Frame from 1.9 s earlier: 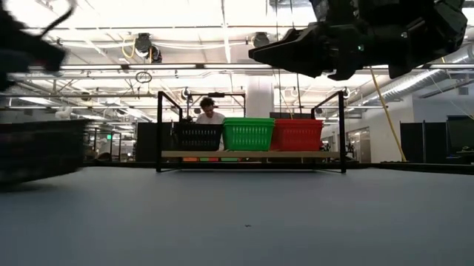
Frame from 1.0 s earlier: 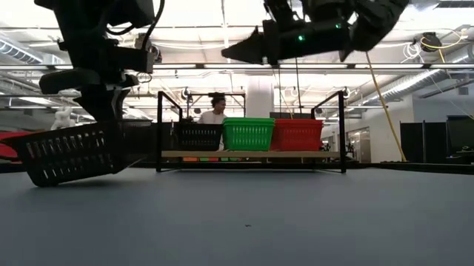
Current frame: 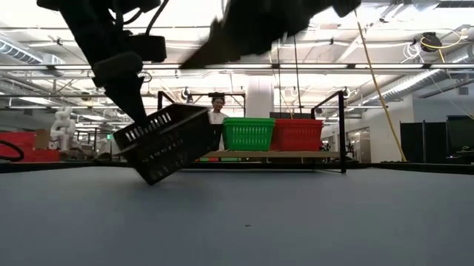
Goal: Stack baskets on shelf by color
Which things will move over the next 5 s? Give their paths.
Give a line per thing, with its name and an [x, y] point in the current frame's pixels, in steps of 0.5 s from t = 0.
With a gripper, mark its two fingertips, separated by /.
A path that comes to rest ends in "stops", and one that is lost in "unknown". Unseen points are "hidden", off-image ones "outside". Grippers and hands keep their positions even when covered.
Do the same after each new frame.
black plastic basket: [164, 143] [175, 144] [160, 153] [170, 154] [184, 154] [176, 103] [167, 53] [201, 91] [204, 109] [201, 124] [201, 134]
robot's left gripper: [146, 126]/[146, 126] [153, 131]/[153, 131] [144, 148]/[144, 149] [152, 147]/[152, 148] [162, 142]/[162, 142] [123, 117]/[119, 114] [102, 42]/[98, 35] [100, 50]/[97, 45] [105, 52]/[105, 48] [106, 53]/[107, 50] [103, 45]/[104, 42]
robot's right gripper: [182, 57]/[179, 62] [180, 66]/[182, 69] [159, 85]/[160, 92] [178, 130]/[173, 130] [189, 147]/[187, 147] [139, 80]/[139, 80] [158, 47]/[158, 47] [197, 91]/[197, 90] [195, 109]/[195, 109] [194, 111]/[194, 109] [213, 64]/[216, 67]

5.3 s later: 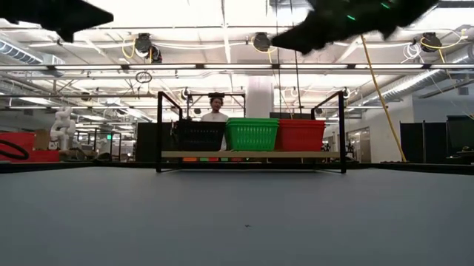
robot's left gripper: [114, 19]/[114, 18] [131, 60]/[131, 60] [128, 71]/[128, 71] [120, 74]/[120, 74] [116, 71]/[116, 70] [118, 88]/[117, 88] stops
robot's right gripper: [262, 40]/[262, 40] [321, 62]/[321, 62] [346, 71]/[346, 71] [365, 55]/[365, 55] [383, 38]/[383, 38] [366, 72]/[366, 72] stops

